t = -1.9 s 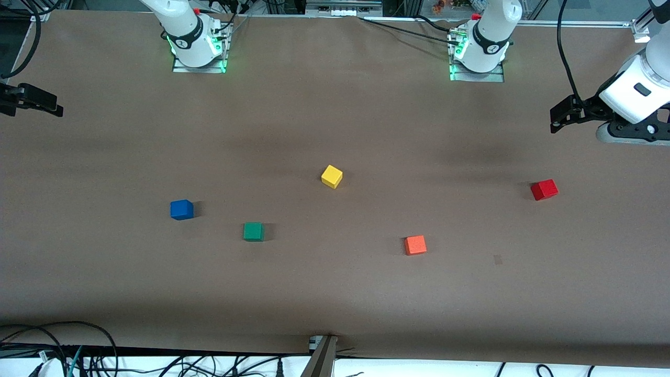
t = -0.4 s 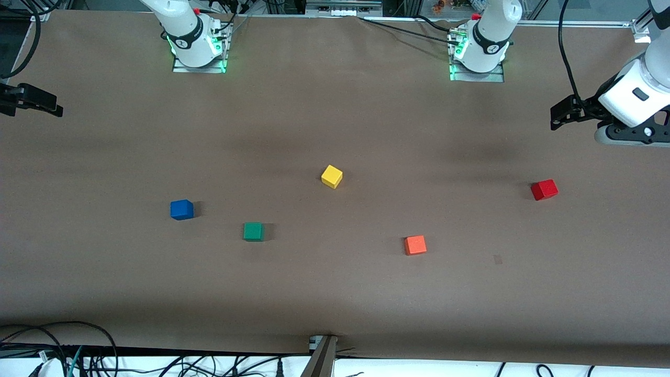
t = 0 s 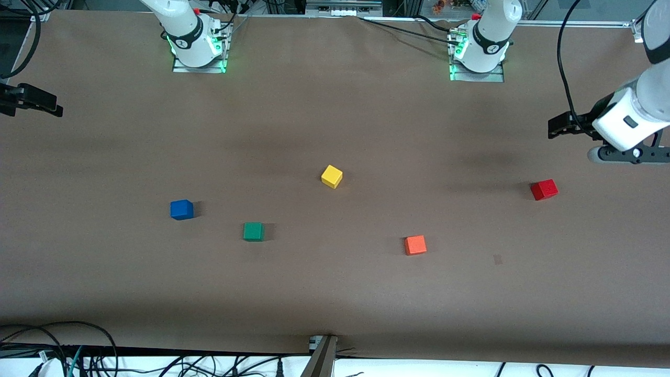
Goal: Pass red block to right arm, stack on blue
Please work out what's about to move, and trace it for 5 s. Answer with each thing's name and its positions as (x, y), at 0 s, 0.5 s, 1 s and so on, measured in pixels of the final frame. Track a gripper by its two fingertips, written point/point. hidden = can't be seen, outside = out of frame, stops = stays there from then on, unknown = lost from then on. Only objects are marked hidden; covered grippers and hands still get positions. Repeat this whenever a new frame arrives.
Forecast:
red block: (544, 190) (544, 190) (544, 190) (544, 190) (544, 190) (544, 190) (550, 193) (552, 197) (545, 205) (527, 215) (498, 212)
robot's left gripper: (551, 134)/(591, 135) (554, 157)/(589, 154) (542, 179)/(571, 175) (540, 185)/(568, 180) (535, 188)/(561, 182) (531, 189)/(555, 184) (536, 193)/(551, 189) (540, 195)/(555, 193) (534, 203)/(552, 205) (515, 209)/(534, 214) (490, 205)/(508, 213)
robot's right gripper: (17, 112)/(60, 113) (16, 112)/(60, 113) (16, 112)/(59, 113) (16, 112)/(59, 113) (15, 113)/(59, 114) (15, 113)/(59, 114) (15, 113)/(59, 114) (16, 113)/(60, 114) (30, 119)/(72, 118) (41, 126)/(82, 125) (62, 129)/(103, 125)

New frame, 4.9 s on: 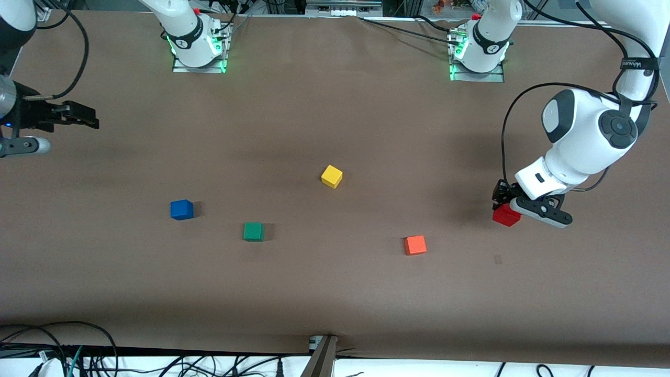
red block: (507, 215) (472, 204) (438, 194) (399, 179) (370, 173) (345, 172) (320, 178) (297, 176) (292, 178) (290, 180) (281, 183)
robot's left gripper: (496, 207)/(514, 214) (469, 198)/(486, 209) (430, 184)/(442, 200) (394, 169)/(404, 187) (362, 159)/(366, 179) (338, 159)/(339, 181) (313, 169)/(315, 191) (291, 166)/(294, 187) (287, 167)/(290, 189) (284, 169)/(288, 191) (284, 166)/(289, 195)
robot's right gripper: (54, 128)/(95, 125) (69, 130)/(110, 125) (98, 132)/(134, 125) (179, 153)/(198, 144) (218, 164)/(226, 159) (243, 172)/(244, 170) (271, 174)/(270, 173) (284, 175)/(281, 174) (292, 178)/(290, 178) stops

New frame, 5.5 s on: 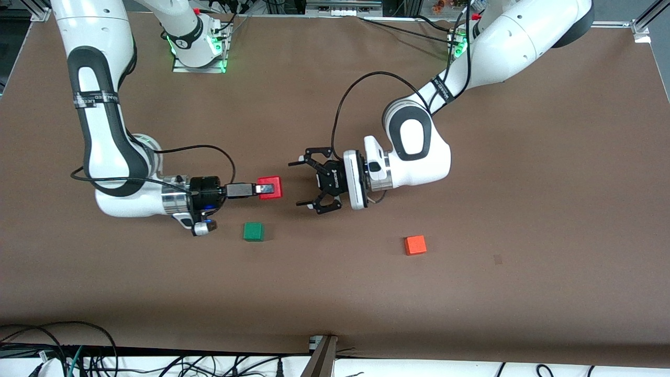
red block: (269, 187) (234, 194) (200, 200) (165, 206) (169, 204) (173, 202) stops
robot's left gripper: (289, 166)/(297, 202) (301, 169)/(309, 205) (313, 163)/(321, 199) (364, 148)/(375, 182) (418, 148)/(439, 174) (457, 144)/(494, 159) (516, 141)/(562, 145) (537, 139)/(579, 139) (542, 146)/(583, 145) (553, 143)/(594, 140) (554, 135)/(596, 132)
robot's right gripper: (276, 188)/(276, 187) (219, 194)/(229, 189) (170, 204)/(186, 199) (155, 209)/(173, 205) (166, 207)/(183, 203) (165, 206)/(182, 202) (160, 206)/(178, 202) (166, 205)/(184, 202) stops

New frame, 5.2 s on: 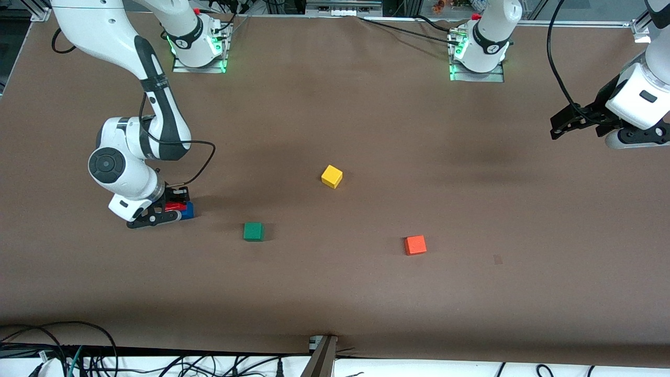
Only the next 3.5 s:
robot's right gripper: (165, 206)/(183, 203) (164, 206)/(182, 203) (152, 211)/(182, 205) (116, 198)/(152, 192) (75, 173)/(116, 169) (48, 148)/(93, 145) (24, 120)/(70, 116) (26, 102)/(72, 98)

